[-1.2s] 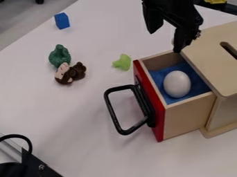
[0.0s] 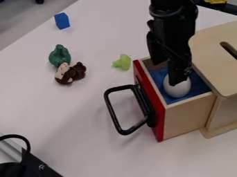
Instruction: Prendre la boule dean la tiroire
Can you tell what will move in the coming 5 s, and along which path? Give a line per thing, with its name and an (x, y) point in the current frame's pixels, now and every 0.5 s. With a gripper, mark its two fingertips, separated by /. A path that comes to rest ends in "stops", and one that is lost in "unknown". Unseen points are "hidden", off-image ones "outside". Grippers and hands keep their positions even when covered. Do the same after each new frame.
white ball: (177, 84) (177, 84) (179, 85) (179, 85) (164, 72) (153, 44) (147, 17) (140, 15) (133, 27) (126, 38) (122, 38)
black robot gripper: (156, 64)/(173, 85) (162, 74)/(178, 94) (167, 79)/(184, 99) (169, 79)/(185, 100) (154, 67)/(169, 88) (143, 42)/(160, 60) (136, 18)/(156, 31) (128, 16)/(147, 27) (121, 28)/(139, 38) (115, 39)/(133, 48) (111, 39)/(131, 49)

